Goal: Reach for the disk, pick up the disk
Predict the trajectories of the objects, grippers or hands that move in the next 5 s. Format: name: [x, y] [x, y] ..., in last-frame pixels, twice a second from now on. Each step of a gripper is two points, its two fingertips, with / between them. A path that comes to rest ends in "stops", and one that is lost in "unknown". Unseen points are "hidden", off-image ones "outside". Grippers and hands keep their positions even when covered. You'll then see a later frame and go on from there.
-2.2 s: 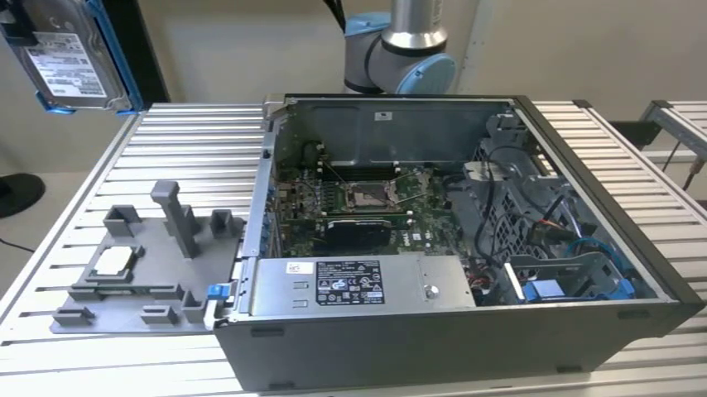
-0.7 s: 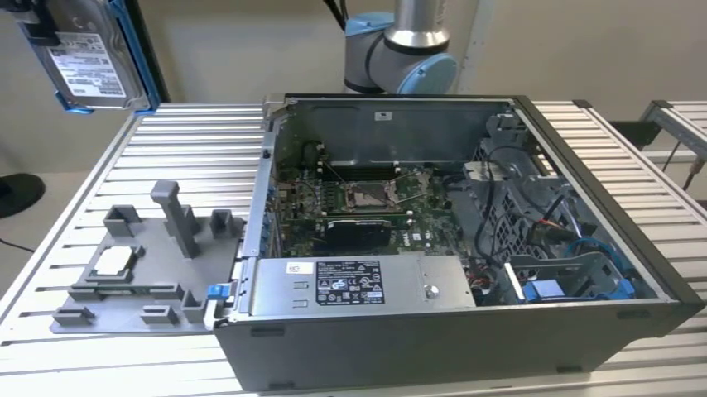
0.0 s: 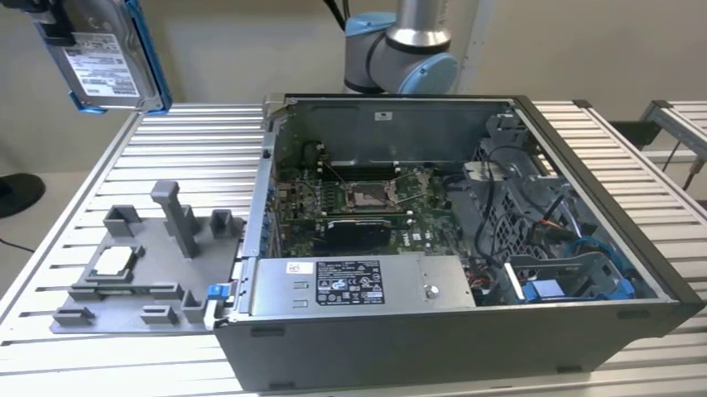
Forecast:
hard disk in blue caddy: [98, 44] [107, 44] [117, 44] [127, 44] [138, 44] [149, 44] [161, 44] [173, 44] [184, 44] [196, 44] [208, 44]
gripper: [77, 39]/[77, 39] [86, 39]/[86, 39] [96, 39]/[96, 39] [109, 39]/[109, 39] [121, 39]/[121, 39] [132, 39]/[132, 39] [144, 39]/[144, 39] [157, 39]/[157, 39] [169, 38]/[169, 38] [182, 38]/[182, 38] [194, 38]/[194, 38]

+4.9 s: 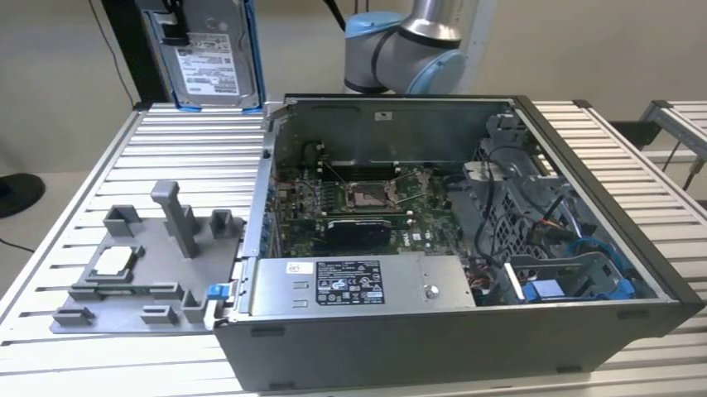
hard disk in blue caddy: [205, 44] [217, 44] [229, 44] [240, 44] [252, 44] [263, 44] [274, 44] [285, 44] [296, 44] [307, 44] [319, 44]
gripper: [192, 38]/[192, 38] [204, 38]/[204, 38] [216, 38]/[216, 38] [228, 38]/[228, 38] [239, 38]/[239, 38] [250, 38]/[250, 38] [261, 38]/[261, 38] [272, 38]/[272, 38] [284, 38]/[284, 38] [296, 38]/[296, 38] [309, 38]/[309, 38]

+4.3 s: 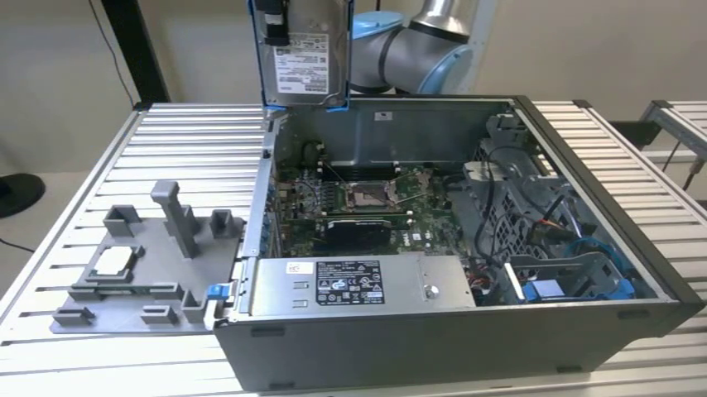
hard disk in blue caddy: [303, 44] [315, 44] [327, 44] [339, 44] [350, 44] [362, 44] [373, 44] [387, 44] [398, 44] [409, 44] [420, 44]
gripper: [291, 38]/[291, 38] [304, 38]/[304, 38] [315, 38]/[315, 38] [327, 38]/[327, 38] [339, 38]/[339, 38] [350, 37]/[350, 37] [361, 37]/[361, 37] [373, 37]/[373, 37] [384, 37]/[384, 37] [396, 37]/[396, 37] [406, 37]/[406, 37]

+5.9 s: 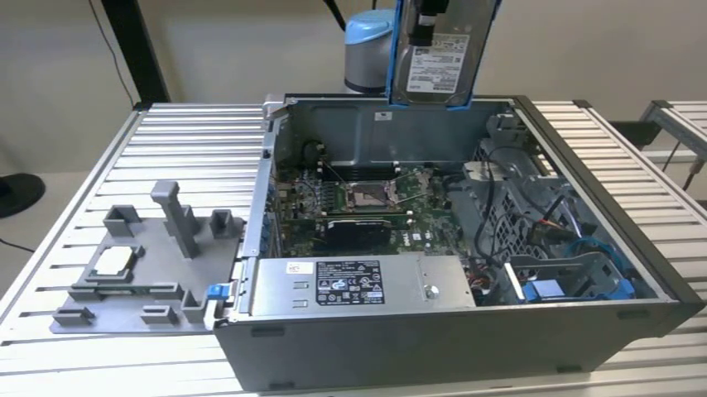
hard disk in blue caddy: [444, 44] [459, 44] [474, 44] [489, 44] [506, 44] [517, 45] [529, 45] [529, 45] [530, 46] [530, 46] [534, 49]
gripper: [431, 37]/[431, 37] [447, 37]/[447, 37] [462, 37]/[462, 37] [477, 37]/[477, 37] [492, 37]/[492, 37] [504, 37]/[504, 37] [514, 37]/[514, 37] [515, 37]/[515, 37] [515, 37]/[515, 37] [515, 39]/[515, 39] [518, 43]/[518, 43]

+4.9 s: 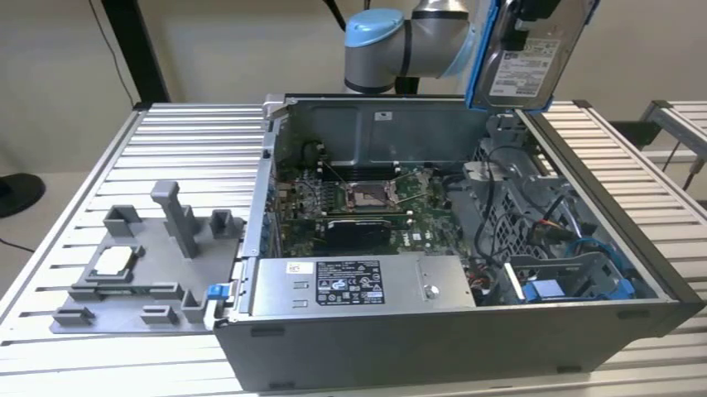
hard disk in blue caddy: [534, 49] [537, 52] [540, 57] [542, 61] [544, 63] [546, 66] [547, 69] [548, 71] [549, 74] [550, 77] [552, 79]
gripper: [517, 42]/[517, 42] [520, 46]/[520, 46] [522, 51]/[522, 51] [524, 54]/[524, 54] [525, 57]/[525, 57] [527, 60]/[527, 60] [528, 62]/[528, 62] [530, 65]/[530, 65] [531, 68]/[531, 68] [533, 71]/[533, 71] [534, 74]/[534, 74]

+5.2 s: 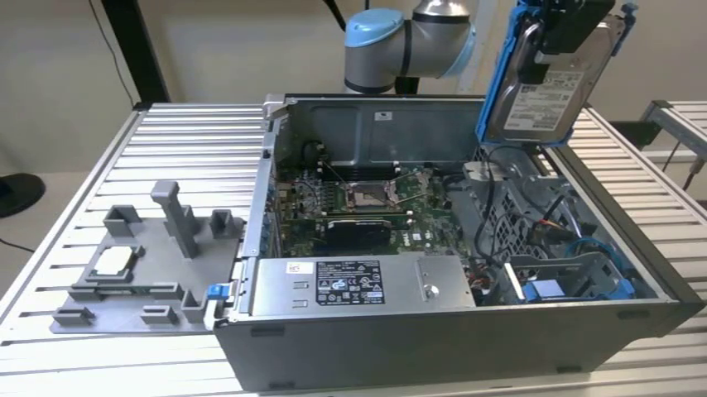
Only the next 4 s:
hard disk in blue caddy: [552, 81] [554, 83] [556, 86] [559, 91] [564, 97] [569, 104] [575, 110] [580, 117] [587, 126]
gripper: [534, 75]/[534, 75] [536, 78]/[536, 78] [537, 81]/[537, 81] [539, 84]/[539, 84] [542, 90]/[542, 90] [548, 97]/[548, 97] [554, 105]/[554, 105] [560, 114]/[560, 114] [566, 122]/[566, 122]

